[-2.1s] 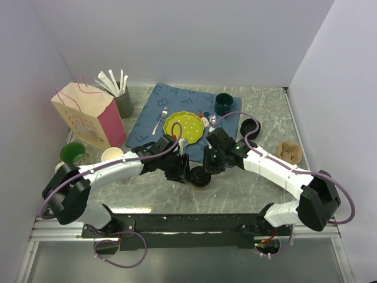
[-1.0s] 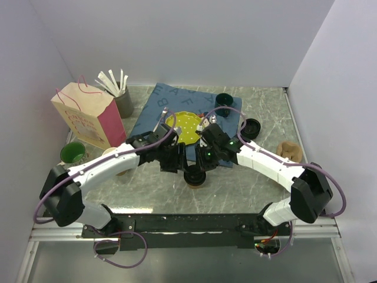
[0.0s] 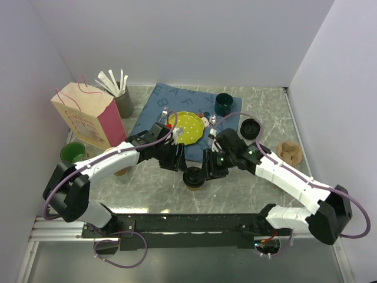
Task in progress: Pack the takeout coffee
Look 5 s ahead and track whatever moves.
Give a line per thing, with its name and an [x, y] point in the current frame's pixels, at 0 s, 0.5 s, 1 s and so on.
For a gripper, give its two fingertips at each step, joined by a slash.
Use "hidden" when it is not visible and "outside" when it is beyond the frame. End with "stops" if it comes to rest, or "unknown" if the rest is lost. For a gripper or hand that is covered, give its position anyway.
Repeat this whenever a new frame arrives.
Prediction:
brown coffee cup with black lid: [194, 179] [195, 178] [196, 177] [196, 177] [196, 177] [196, 177] [197, 177] [199, 176] [239, 154] [255, 157] [255, 155]
robot's left gripper: [177, 170]/[187, 171] [179, 171]/[188, 172] [181, 172]/[189, 172] [182, 173]/[190, 173] [180, 169]/[191, 169] [167, 163]/[185, 163] [155, 165]/[174, 164] [152, 162]/[172, 161] [152, 154]/[172, 152] [147, 149]/[168, 146] [137, 138]/[159, 132]
robot's right gripper: [199, 179]/[205, 179] [201, 185]/[208, 186] [204, 182]/[209, 184] [204, 183]/[207, 185] [207, 162]/[213, 162] [201, 165]/[208, 163] [198, 171]/[204, 168] [205, 169]/[205, 169] [248, 152]/[248, 152] [265, 155]/[265, 155] [261, 151]/[270, 154]

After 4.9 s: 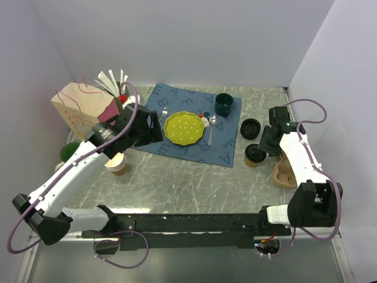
paper bag with pink handles: [90, 116] [90, 116] [90, 116] [90, 116] [89, 117] [75, 105] [59, 93] [85, 75] [152, 81] [179, 121] [193, 150]
robot's left gripper: [139, 140]/[160, 135] [104, 102]/[125, 89] [94, 100]/[110, 89] [101, 102]/[111, 96] [102, 101]/[104, 100] [90, 90]/[90, 90] [77, 79]/[77, 79] [81, 55]/[81, 55] [181, 98]/[181, 98] [188, 149]/[188, 149] [183, 164]/[183, 164]
robot's right gripper: [262, 152]/[269, 155] [241, 148]/[258, 152] [229, 156]/[248, 155] [227, 154]/[246, 153] [228, 154]/[246, 153] [227, 156]/[246, 154] [227, 157]/[246, 155] [227, 154]/[246, 152] [234, 148]/[254, 148] [252, 142]/[275, 145] [249, 136]/[271, 140]

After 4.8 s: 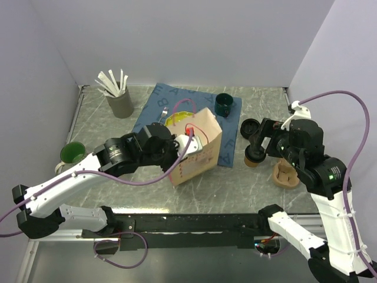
paper bag with pink handles: [194, 147] [192, 158] [192, 160] stops
robot's left gripper: [183, 159]/[183, 159] [180, 154]/[185, 172] [166, 134]/[187, 144] [150, 139]/[166, 138] [156, 151]/[166, 149] [157, 148]/[159, 147] [155, 149]/[167, 150] [146, 135]/[169, 135] [135, 135]/[158, 136] [125, 134]/[149, 137] [125, 136]/[149, 139]
robot's right gripper: [250, 137]/[273, 141] [247, 134]/[269, 138] [239, 132]/[260, 134] [236, 130]/[257, 132] [233, 131]/[253, 133] [238, 137]/[260, 139] [248, 136]/[271, 141] [268, 138]/[288, 148] [281, 148]/[294, 156] [281, 155]/[293, 160] [285, 158]/[297, 161]

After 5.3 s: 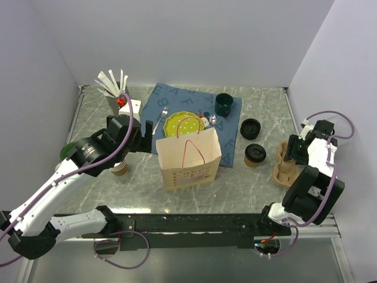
cardboard cup carrier: [287, 164] [287, 164] [287, 164] [287, 164] [287, 164] [287, 164] [287, 164] [292, 141] [244, 98] [218, 113] [205, 120]
robot's left gripper: [125, 135]/[149, 139] [125, 135]/[149, 139] [125, 135]/[149, 139] [125, 135]/[149, 139] [125, 135]/[149, 139] [124, 135]/[148, 139] [124, 135]/[148, 139] [124, 135]/[148, 138] [133, 140]/[154, 139] [148, 157]/[162, 153] [157, 156]/[165, 153]
robot's right gripper: [285, 160]/[296, 163] [283, 163]/[293, 165] [283, 161]/[293, 164] [285, 162]/[292, 164] [286, 162]/[293, 163] [285, 163]/[292, 165] [285, 162]/[292, 164] [289, 142]/[297, 144] [243, 96]/[249, 94] [218, 119]/[222, 111] [206, 128]/[209, 119]

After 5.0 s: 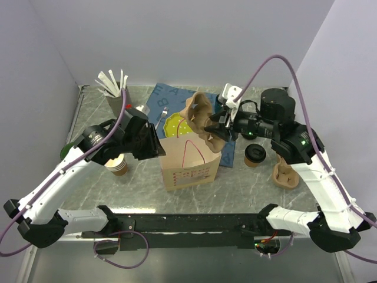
paper bag with pink handles: [189, 162] [189, 163] [190, 165] [191, 167] stops
cardboard cup carrier: [204, 121] [191, 133] [186, 142] [185, 145] [187, 144] [188, 144] [188, 142] [189, 142] [189, 143] [189, 144] [194, 150]
robot's left gripper: [158, 155]/[164, 153] [153, 150]/[159, 149] [150, 143]/[155, 142] [151, 144]/[164, 140] [164, 150]/[173, 147] [170, 157]/[175, 159] [176, 154]/[181, 159] [179, 155]/[183, 161] [182, 159]/[185, 163] [181, 162]/[182, 164] [178, 164]/[179, 166]
robot's right gripper: [205, 128]/[208, 119] [192, 137]/[195, 129] [187, 148]/[189, 140] [186, 152]/[189, 143] [188, 150]/[191, 142] [189, 149]/[192, 141] [189, 147]/[193, 140] [189, 146]/[193, 139] [189, 146]/[193, 139] [189, 148]/[193, 141] [195, 154]/[198, 147]

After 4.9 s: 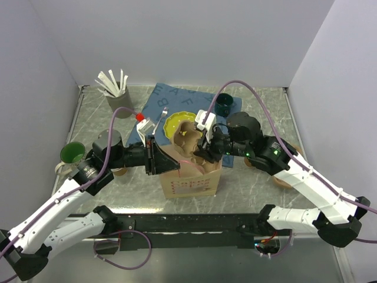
paper bag with pink handles: [190, 169] [194, 170] [195, 170] [196, 170] [197, 170] [199, 171] [199, 172] [200, 173] [201, 174] [202, 175] [204, 176]
cardboard cup carrier: [194, 148] [196, 159] [196, 161] [196, 161] [197, 162] [198, 165] [199, 166] [200, 168] [201, 170] [202, 174] [203, 175]
robot's left gripper: [179, 164]/[180, 166] [174, 165]/[176, 168] [157, 150]/[164, 151] [161, 152]/[164, 152] [164, 152]/[164, 152] [165, 150]/[165, 150] [159, 153]/[163, 152] [140, 156]/[149, 153] [137, 159]/[147, 156] [136, 160]/[146, 157] [133, 158]/[146, 155]
robot's right gripper: [194, 152]/[197, 145] [196, 163]/[198, 156] [196, 164]/[197, 156] [195, 163]/[196, 155] [199, 161]/[200, 153] [198, 165]/[198, 157] [200, 168]/[200, 160] [198, 170]/[199, 162] [200, 175]/[201, 167] [200, 182]/[202, 169] [197, 179]/[200, 162]

